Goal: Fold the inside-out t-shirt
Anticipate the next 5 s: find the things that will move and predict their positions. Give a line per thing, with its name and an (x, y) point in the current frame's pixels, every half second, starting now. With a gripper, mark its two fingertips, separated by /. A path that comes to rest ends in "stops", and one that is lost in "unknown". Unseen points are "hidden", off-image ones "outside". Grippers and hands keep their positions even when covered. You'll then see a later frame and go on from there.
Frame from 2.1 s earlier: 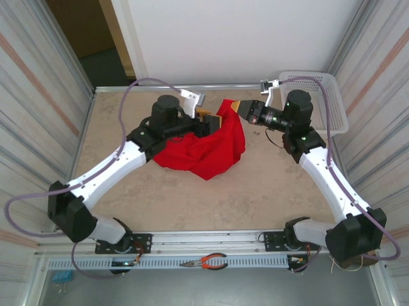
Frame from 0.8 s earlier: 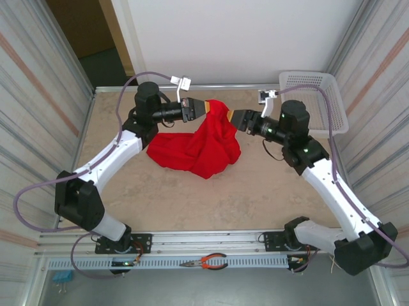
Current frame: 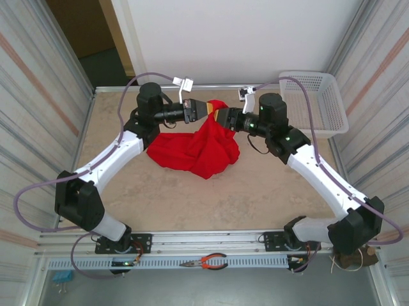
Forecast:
red t-shirt: (202, 145) (208, 139) (212, 140) (213, 140) (213, 140) (214, 141) (214, 143) (211, 144) (206, 145) stops
robot's left gripper: (215, 108)/(215, 108) (207, 106)/(212, 106) (218, 124)/(229, 129) (220, 115)/(220, 115) (209, 114)/(209, 114) (198, 117)/(209, 119) (220, 105)/(232, 115) (220, 107)/(220, 108) (214, 107)/(214, 107) (212, 109)/(212, 109) (218, 105)/(218, 105)
robot's right gripper: (216, 113)/(220, 113) (232, 101)/(232, 101) (232, 99)/(232, 99) (232, 104)/(232, 104) (246, 103)/(246, 103) (240, 88)/(240, 88) (232, 94)/(232, 94) (237, 95)/(243, 100) (233, 120)/(235, 121) (220, 116)/(220, 116) (224, 113)/(225, 114)

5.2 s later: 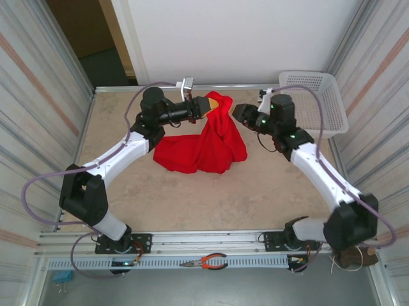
red t-shirt: (205, 142) (205, 142) (206, 142) (208, 144) (211, 142) (220, 129) (229, 116) (237, 110) (239, 91) (216, 135) (219, 147)
robot's left gripper: (217, 105)/(217, 105) (216, 105)/(216, 105) (216, 105)/(216, 105) (206, 106)/(210, 102) (199, 113)/(207, 112) (217, 128)/(221, 129) (204, 138)/(219, 143) (230, 130)/(244, 135) (198, 96)/(199, 96) (174, 96)/(185, 95) (170, 141)/(184, 139)
robot's right gripper: (232, 110)/(237, 113) (226, 104)/(231, 106) (225, 106)/(227, 106) (233, 91)/(233, 91) (235, 95)/(235, 95) (236, 92)/(236, 92) (253, 33)/(253, 33) (253, 33)/(253, 33) (317, 10)/(317, 10) (273, 40)/(273, 40) (249, 102)/(261, 109)

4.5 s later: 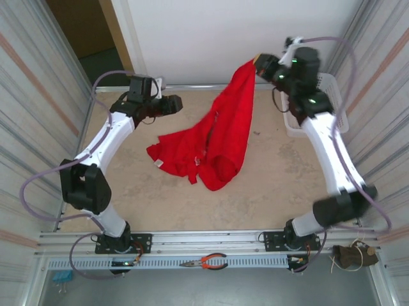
red t-shirt: (214, 138) (219, 147) (219, 144) (219, 140) (218, 144) (216, 156) (215, 168) (215, 168) (211, 166) stops
robot's left gripper: (171, 107)/(182, 104) (174, 153)/(188, 152) (187, 170)/(202, 172) (190, 166)/(190, 166) (159, 125)/(160, 125) (143, 148)/(155, 142) (214, 148)/(228, 152) (237, 154)/(237, 154) (233, 125)/(233, 125) (234, 125)/(234, 125) (228, 120)/(228, 120)
robot's right gripper: (259, 58)/(259, 58) (244, 110)/(256, 116) (224, 164)/(236, 167) (226, 160)/(226, 160) (272, 116)/(272, 116) (266, 132)/(266, 132) (265, 129)/(265, 129) (265, 129)/(265, 129) (260, 132)/(269, 138) (234, 150)/(247, 150) (237, 148)/(237, 148)

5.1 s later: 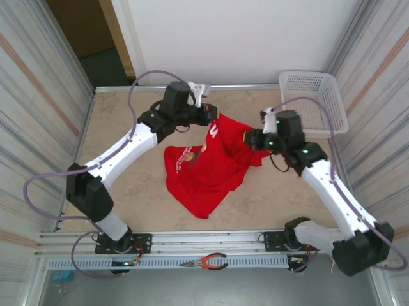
red t-shirt: (212, 164) (214, 166) (215, 166) (215, 166) (215, 166) (215, 166) (213, 164) (209, 162) (207, 162) (205, 162) (201, 164)
robot's left gripper: (218, 113)/(218, 113) (208, 129)/(220, 132) (216, 150)/(230, 156) (221, 147)/(232, 150) (225, 139)/(225, 139) (227, 139)/(227, 140) (224, 133)/(224, 133) (218, 127)/(218, 127) (200, 126)/(200, 125) (180, 133)/(190, 131) (160, 144)/(176, 141)
robot's right gripper: (244, 136)/(244, 136) (247, 128)/(247, 128) (247, 128)/(247, 128) (249, 127)/(249, 127) (254, 128)/(260, 131) (249, 136)/(264, 142) (231, 153)/(245, 158) (227, 143)/(234, 148) (241, 130)/(241, 130) stops

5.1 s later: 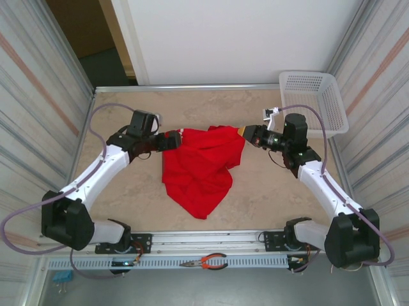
robot's left gripper: (157, 144)/(178, 141) (185, 139)/(201, 143) (203, 142)/(214, 148) (207, 139)/(220, 147) (219, 141)/(219, 141) (213, 122)/(215, 123) (199, 132)/(211, 136) (190, 134)/(203, 137) (199, 128)/(213, 132) (218, 140)/(228, 144) (218, 133)/(218, 133)
robot's right gripper: (239, 131)/(239, 131) (237, 132)/(237, 132) (236, 132)/(236, 132) (234, 132)/(234, 132) (244, 129)/(244, 129) (244, 137)/(244, 137) (236, 135)/(246, 142) (228, 153)/(229, 154) (233, 136)/(233, 137) (233, 136)/(233, 136) (239, 138)/(239, 138)

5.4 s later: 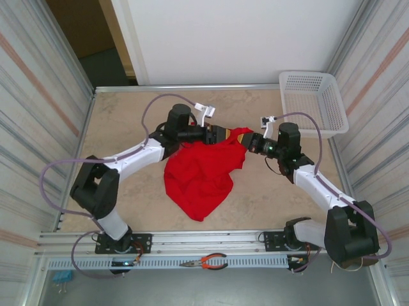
robot's left gripper: (223, 132)/(229, 134) (234, 144)/(234, 144) (220, 124)/(220, 124) (221, 121)/(221, 121) (222, 125)/(222, 125) (220, 127)/(220, 127) (223, 131)/(223, 131) (213, 127)/(220, 132) (213, 134)/(222, 140) (231, 132)/(232, 133) (223, 108)/(223, 108)
robot's right gripper: (239, 137)/(239, 137) (239, 136)/(239, 136) (244, 141)/(244, 141) (235, 138)/(242, 140) (221, 152)/(221, 152) (237, 150)/(248, 155) (231, 133)/(236, 145) (234, 139)/(234, 139) (238, 135)/(238, 135) (237, 135)/(238, 135) (241, 136)/(246, 138)

